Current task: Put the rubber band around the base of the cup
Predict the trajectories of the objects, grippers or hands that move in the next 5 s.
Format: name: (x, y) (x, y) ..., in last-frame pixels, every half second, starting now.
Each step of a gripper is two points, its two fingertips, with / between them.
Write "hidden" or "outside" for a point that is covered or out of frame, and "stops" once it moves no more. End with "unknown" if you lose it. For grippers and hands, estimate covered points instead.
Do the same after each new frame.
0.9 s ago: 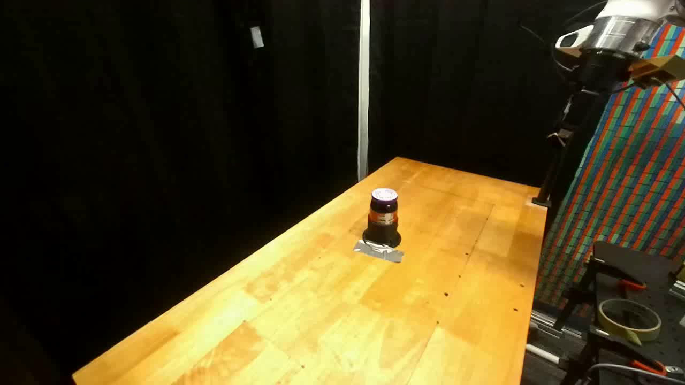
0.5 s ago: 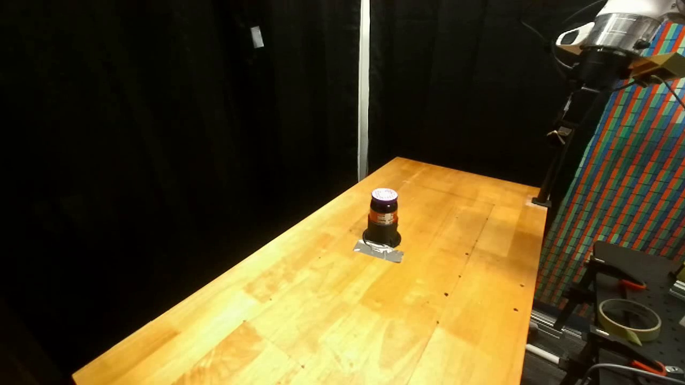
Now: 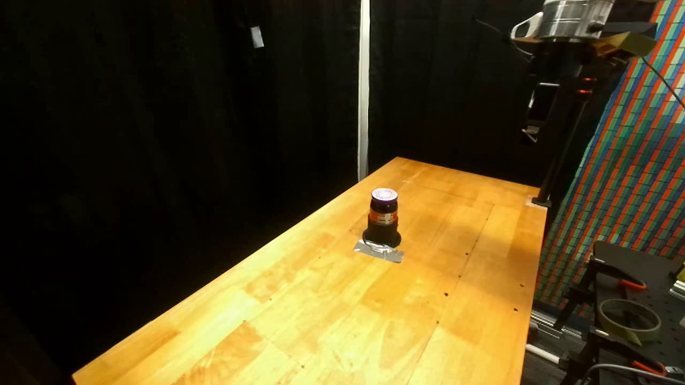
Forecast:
rubber band: (529, 134) (459, 151) (397, 174) (378, 185) (376, 186) (380, 190) (384, 193) (377, 196) (380, 198) (385, 200) (389, 204)
gripper: (526, 137)/(526, 146) (466, 148)/(457, 161) (406, 169)/(393, 182) (389, 181)/(375, 195) (387, 181)/(373, 195) (389, 191)/(375, 205) (395, 197)/(382, 208) (387, 195)/(373, 205) (389, 199)/(375, 209) (396, 197)/(383, 207) (404, 207)/(392, 216)

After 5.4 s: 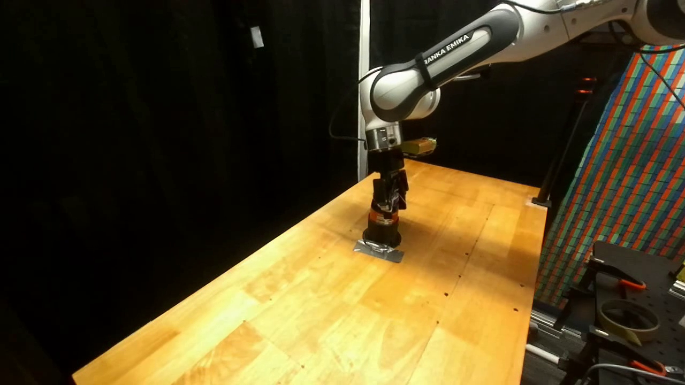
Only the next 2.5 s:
gripper: (403, 209)/(391, 219) (413, 206)/(400, 216) (411, 216)/(402, 224) (407, 222)/(405, 224) (403, 208)/(401, 209) (405, 202)/(404, 203)

